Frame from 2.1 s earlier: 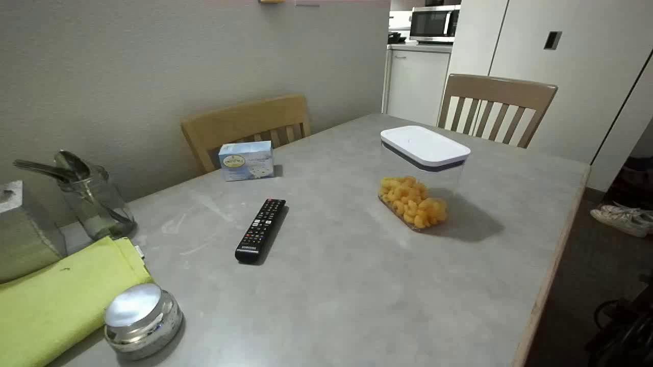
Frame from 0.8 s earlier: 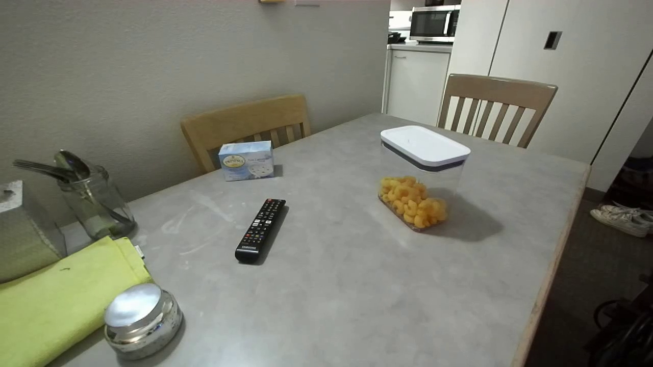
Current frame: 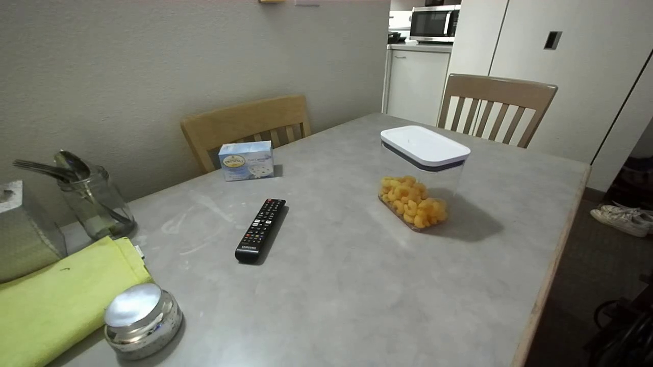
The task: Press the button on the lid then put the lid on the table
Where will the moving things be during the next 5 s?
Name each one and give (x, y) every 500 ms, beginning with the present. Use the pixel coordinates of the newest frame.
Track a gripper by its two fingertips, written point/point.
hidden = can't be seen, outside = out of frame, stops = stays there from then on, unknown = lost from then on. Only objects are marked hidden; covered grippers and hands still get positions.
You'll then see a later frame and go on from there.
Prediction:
gripper: outside outside/(630, 72) (577, 47)/(533, 65) (539, 36)/(491, 48) (499, 40)/(452, 46) (483, 39)/(439, 45) (488, 46)/(444, 49) (479, 65)/(439, 67) (453, 79)/(419, 83) (425, 103)/(408, 106) (416, 115)/(416, 115)

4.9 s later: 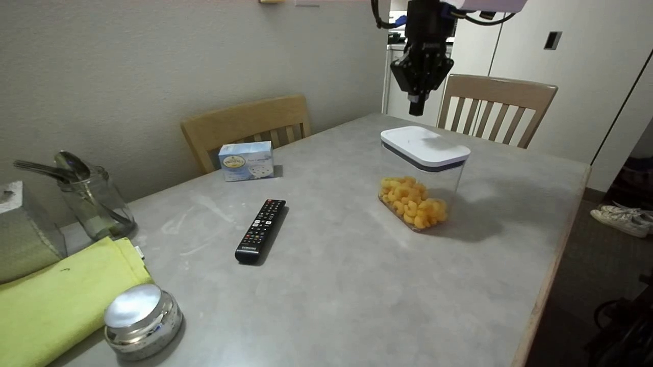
white lid with push button: (424, 147) (424, 147) (424, 147) (424, 147) (425, 147) (426, 148) (428, 148) (430, 148) (431, 148) (433, 148) (439, 148)
gripper: (416, 114)/(415, 114) (420, 123)/(420, 123) (428, 138)/(428, 138) (416, 141)/(416, 141) (413, 139)/(413, 139) (414, 140)/(413, 140) (418, 140)/(417, 140) (419, 140)/(419, 141) (421, 143)/(421, 143) (422, 142)/(421, 143) (434, 143)/(434, 143)

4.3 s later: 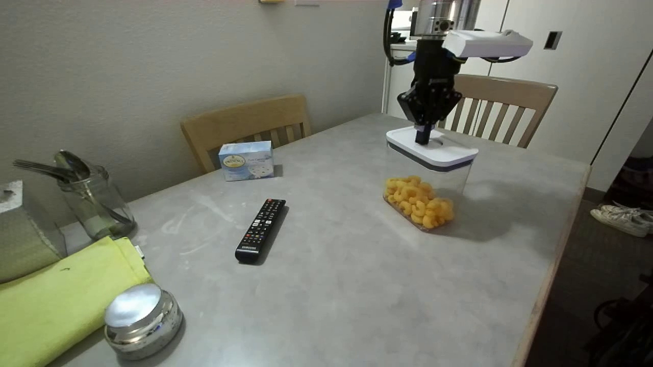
white lid with push button: (432, 148) (437, 148) (443, 149) (447, 149) (447, 149) (447, 149) (447, 149) (444, 149) stops
clear container of cheese puffs: (426, 182) (431, 183) stops
gripper: (421, 143)/(421, 143) (428, 143)/(428, 143) (442, 130)/(434, 131) (453, 113)/(427, 118) (472, 128)/(438, 136) (476, 141)/(446, 148) (469, 133)/(436, 140) (460, 133)/(433, 138) (449, 135)/(439, 138) (454, 133)/(432, 137) (457, 128)/(423, 135)

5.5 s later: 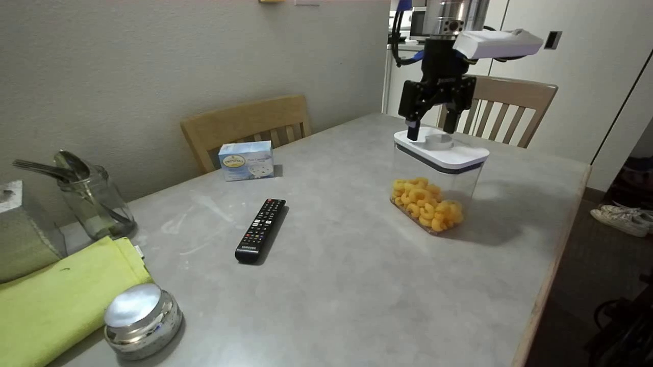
white lid with push button: (441, 150) (438, 150) (437, 150) (437, 150) (437, 150) (436, 151) (436, 151) (436, 151) (436, 150) (438, 141) (443, 120)
gripper: (446, 132)/(413, 139) (434, 135)/(416, 139) (440, 132)/(412, 138) (438, 134)/(414, 139) (441, 134)/(414, 140) (441, 135)/(415, 141) (441, 138)/(416, 143) (443, 141)/(422, 146) (443, 141)/(423, 146) (445, 130)/(425, 134) (451, 106)/(432, 110)

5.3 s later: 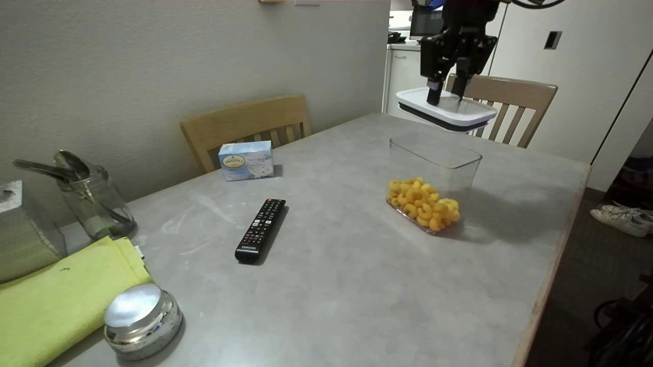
white lid with push button: (446, 109) (443, 99) (423, 93) (403, 105) (383, 117) (372, 137) (375, 166) (382, 199) (386, 222) (383, 225) (382, 230)
gripper: (453, 99)/(433, 102) (449, 88)/(430, 92) (430, 81)/(410, 84) (408, 83)/(387, 87) (387, 101)/(367, 106) (380, 126)/(361, 133) (382, 154)/(362, 162) (388, 184)/(369, 193) (395, 213)/(377, 224) (391, 216)/(373, 226) (387, 213)/(368, 223)

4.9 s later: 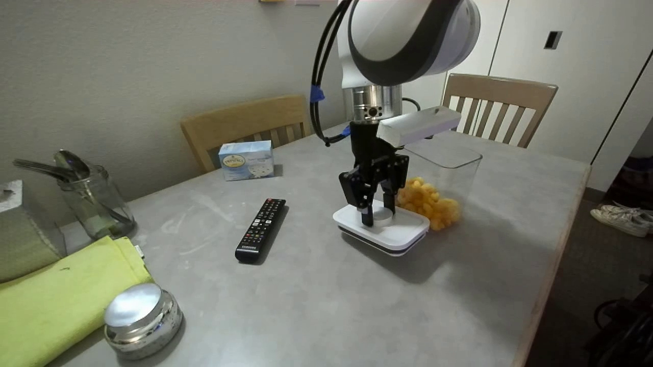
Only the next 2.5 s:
white lid with push button: (381, 227) (385, 237) stops
gripper: (387, 213)/(369, 223) (389, 210)/(365, 223) (388, 196)/(355, 212) (376, 162)/(340, 174) (374, 126)/(338, 133) (376, 114)/(339, 120)

